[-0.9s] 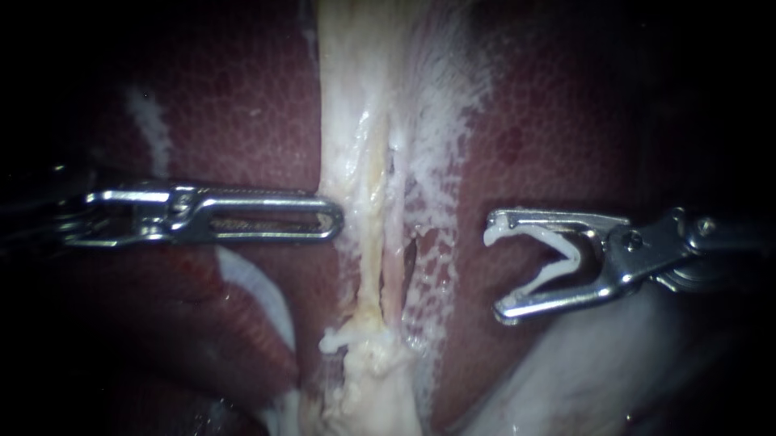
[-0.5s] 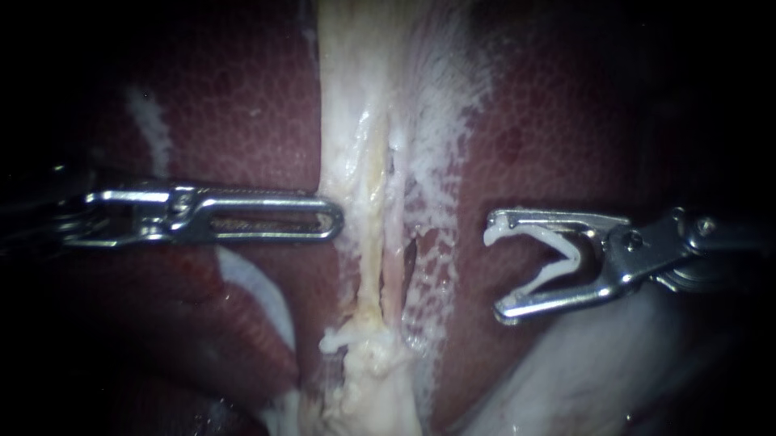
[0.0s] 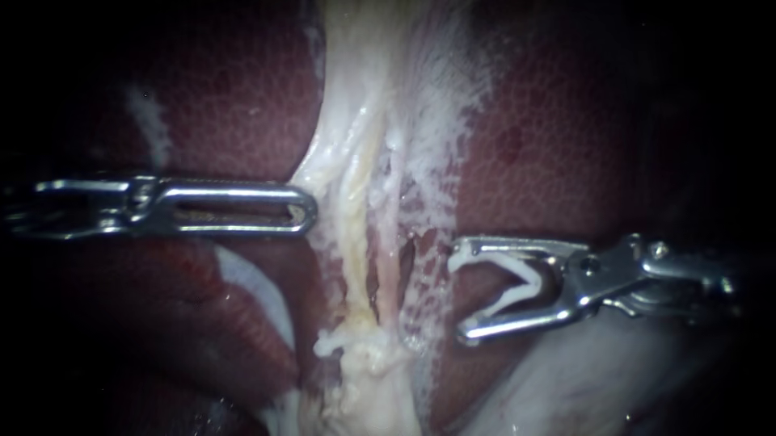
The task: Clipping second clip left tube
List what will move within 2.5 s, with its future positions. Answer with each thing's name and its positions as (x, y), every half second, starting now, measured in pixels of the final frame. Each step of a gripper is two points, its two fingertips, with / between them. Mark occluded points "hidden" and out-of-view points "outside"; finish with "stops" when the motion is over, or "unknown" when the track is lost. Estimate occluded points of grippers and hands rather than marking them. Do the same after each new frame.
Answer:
white surgical clip: (498, 286) (406, 325) (380, 335) (353, 341) (337, 341) (334, 330)
left gripper: (318, 210)/(313, 212) (307, 228)/(302, 222) stops
right gripper: (453, 245)/(460, 335) (366, 289)/(370, 365) (341, 299)/(342, 376) (314, 309)/(317, 382) (298, 312)/(300, 381) (296, 315)/(295, 350)

